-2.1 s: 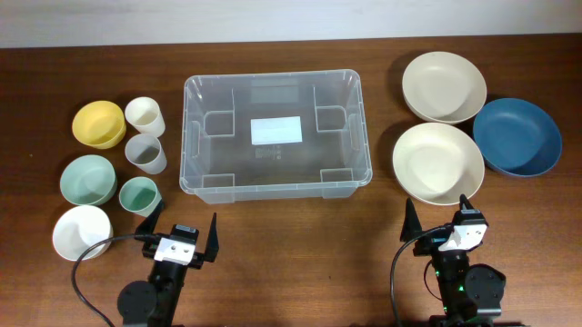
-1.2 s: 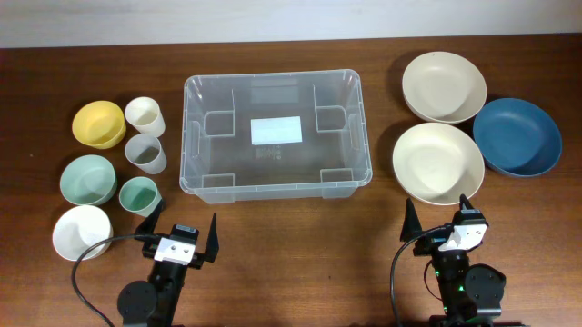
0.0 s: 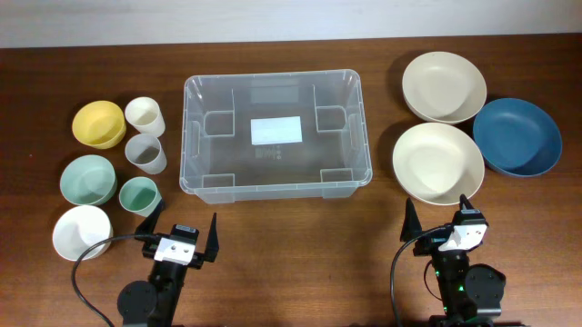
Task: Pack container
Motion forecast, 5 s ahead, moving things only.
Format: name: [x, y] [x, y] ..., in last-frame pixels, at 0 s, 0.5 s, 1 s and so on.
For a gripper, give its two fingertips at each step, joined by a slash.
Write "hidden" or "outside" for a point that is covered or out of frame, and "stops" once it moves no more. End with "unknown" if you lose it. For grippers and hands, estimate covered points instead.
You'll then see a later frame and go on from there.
large cream bowl: [438, 163] [438, 163] [438, 163] [438, 163] [438, 163] [438, 163] [438, 163] [438, 163] [436, 165] [428, 164] [437, 132]
robot's right gripper: [410, 199]/[458, 197] [407, 198]/[447, 199] [399, 202]/[439, 196] [449, 190]/[506, 203] [456, 185]/[497, 218] [448, 178]/[480, 213] [442, 188]/[469, 222] [445, 192]/[463, 215] [448, 204]/[452, 209] [445, 205]/[445, 205] [474, 171]/[474, 171]

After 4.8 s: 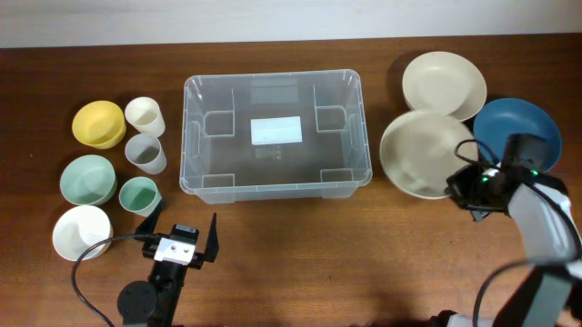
large cream bowl: [428, 154] [447, 105] [285, 121] [273, 130] [260, 140] [248, 149] stops
robot's right gripper: [448, 190]/[448, 190] [466, 143]/[466, 143] [321, 138]/[321, 138] [289, 143]/[289, 143] [284, 152]/[284, 152] [276, 155]/[285, 158] [281, 141]/[308, 150] [315, 130]/[315, 130] [304, 149]/[304, 149] [292, 152]/[292, 152] [297, 155]/[297, 155]

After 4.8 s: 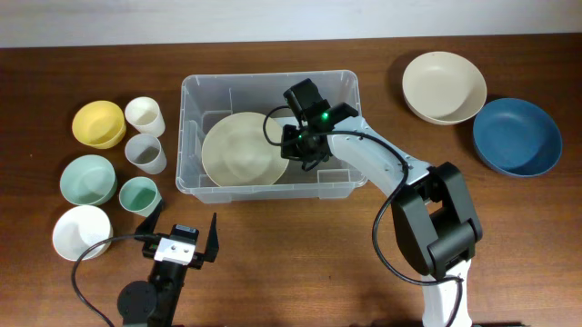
large blue bowl: [517, 137] [517, 137] [517, 137] [517, 137] [517, 137] [517, 137] [519, 146] [529, 156] [543, 119] [450, 92] [246, 124]
robot's right gripper: [292, 152]/[292, 152] [321, 125]/[326, 126] [458, 80]/[503, 108] [515, 147]/[540, 186] [515, 160]/[532, 199] [515, 167]/[526, 192] [537, 189]/[541, 200] [536, 195]/[536, 195] outside [438, 96]/[438, 96] [290, 130]/[290, 130]

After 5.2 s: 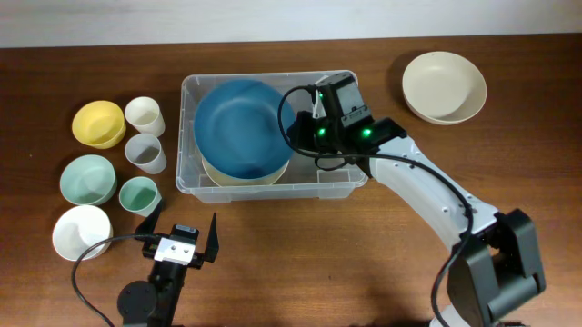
large blue bowl: [245, 128] [250, 136] [248, 150] stops
robot's right gripper: [290, 133]/[290, 133] [291, 141]/[292, 141] [288, 143]/[294, 144] [283, 124]/[284, 125] [238, 159]/[238, 159] [252, 159]/[258, 157] [440, 35]/[480, 62] [445, 90]/[476, 118] [445, 103]/[469, 133] [444, 111]/[464, 137] [450, 125]/[455, 131]

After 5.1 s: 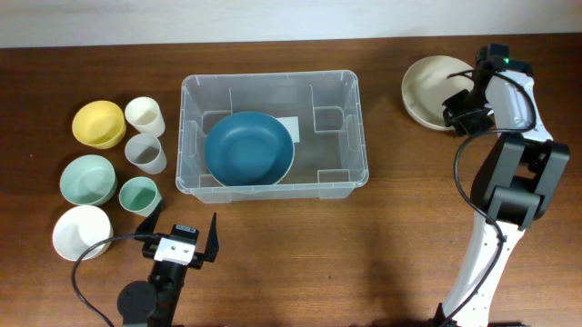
large beige bowl: [443, 93] [427, 66] [412, 40] [364, 48] [268, 108] [247, 128] [246, 138] [248, 147] stops
robot's right gripper: [450, 128]/[454, 133] [456, 131]/[456, 131] [468, 76]/[468, 77] [343, 74]/[343, 74] [292, 121]/[292, 121] [288, 131]/[288, 131] [287, 143]/[287, 143] [278, 144]/[294, 148] [289, 137]/[292, 137] [296, 132]/[296, 132] [290, 136]/[290, 136]

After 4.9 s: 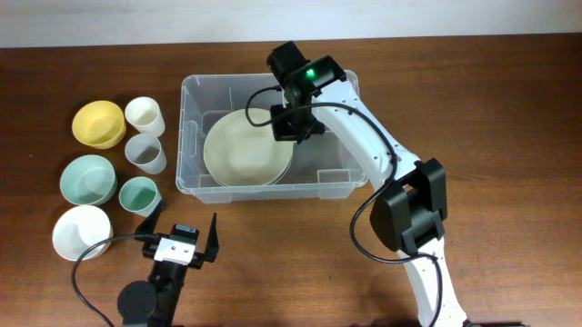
robot's left gripper: [162, 202]/[212, 213] [162, 202]/[212, 213] [162, 202]/[212, 213] [162, 202]/[212, 213] [162, 202]/[212, 213] [162, 202]/[212, 213] [162, 202]/[212, 213] [161, 200]/[212, 211] [131, 160]/[192, 176] [110, 163]/[167, 160] [28, 262]/[53, 210]
robot's right gripper: [288, 137]/[288, 137] [292, 139]/[292, 139] [293, 143]/[293, 143] [283, 93]/[330, 87] [377, 40]/[428, 49] [470, 80]/[515, 102] [518, 116]/[559, 143] [526, 118]/[566, 147] stops

